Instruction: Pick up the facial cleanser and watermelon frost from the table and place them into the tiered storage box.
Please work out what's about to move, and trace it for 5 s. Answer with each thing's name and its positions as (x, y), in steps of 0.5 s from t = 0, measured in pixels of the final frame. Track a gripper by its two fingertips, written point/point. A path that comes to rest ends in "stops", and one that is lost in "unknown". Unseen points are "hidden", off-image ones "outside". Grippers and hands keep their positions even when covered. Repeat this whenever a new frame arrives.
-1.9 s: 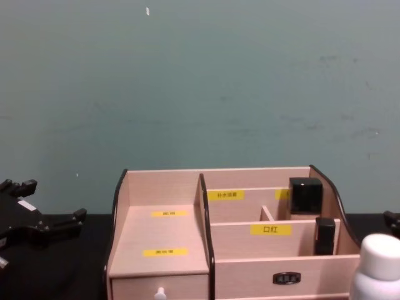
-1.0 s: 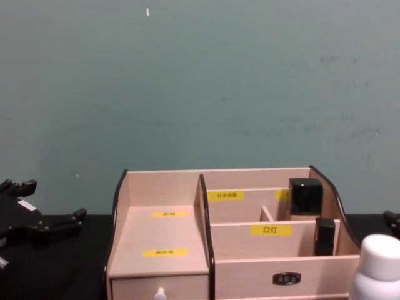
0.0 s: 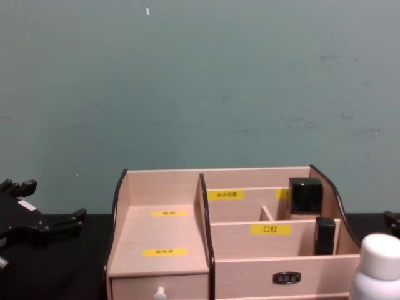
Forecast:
robot's right gripper: (391, 216)/outside (384, 198)/outside (349, 129)/(394, 104) (334, 128)/(381, 106) (368, 179)/outside (385, 235)/outside (366, 264)/outside (354, 282)/outside (343, 290)/(393, 269) (339, 289)/(388, 271) (345, 286)/(380, 272)

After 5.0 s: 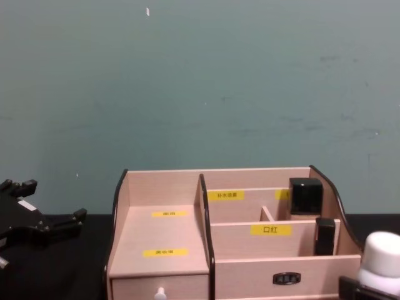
white spray bottle: (379, 291) (363, 276) (320, 232) (277, 189) (242, 154) (242, 160) (238, 170) (238, 184) (236, 198) stops
robot's right gripper: (345, 286)/(380, 272) (334, 265)/(364, 253) (277, 157)/(306, 147) (242, 126)/(269, 117) (216, 136)/(242, 126) (218, 143)/(243, 132) (213, 150)/(237, 140) (214, 164)/(238, 154) (210, 170)/(241, 158) (213, 141)/(254, 125) (241, 105)/(288, 88)

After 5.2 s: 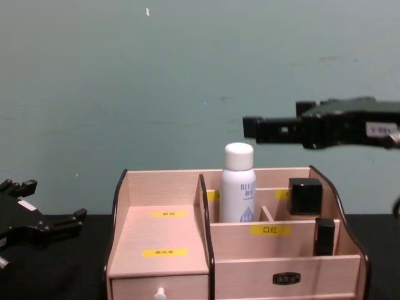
robot's right gripper: (249, 126)/(300, 109) (261, 221)/(315, 199) outside/(353, 266) outside/(367, 286) outside/(349, 295) outside/(328, 299) outside outside outside outside outside

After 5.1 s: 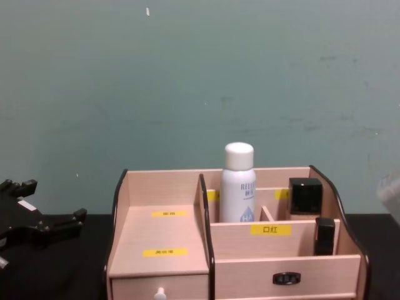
frosted cream jar with blue lid: hidden hidden hidden hidden hidden (241, 281) (191, 237) (180, 220) (170, 220) (167, 223) (166, 228)
robot's right gripper: outside outside outside outside outside (207, 281)/(234, 247) (155, 223)/(184, 193) (147, 207)/(175, 179) (136, 210)/(163, 182) (134, 213)/(161, 185) (134, 219)/(160, 192)

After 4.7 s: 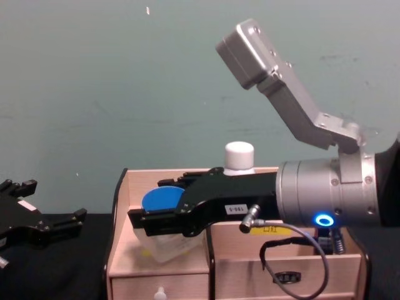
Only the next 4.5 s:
frosted cream jar with blue lid: (167, 224) (166, 230) (165, 236) stops
robot's right gripper: (134, 215)/(161, 188) (133, 222)/(160, 195) (133, 224)/(160, 195) (129, 229)/(165, 191) (135, 182)/(173, 147) (211, 144)/(256, 114) (299, 127)/(352, 100) (342, 177)/(398, 154) (357, 202)/outside (357, 204)/outside

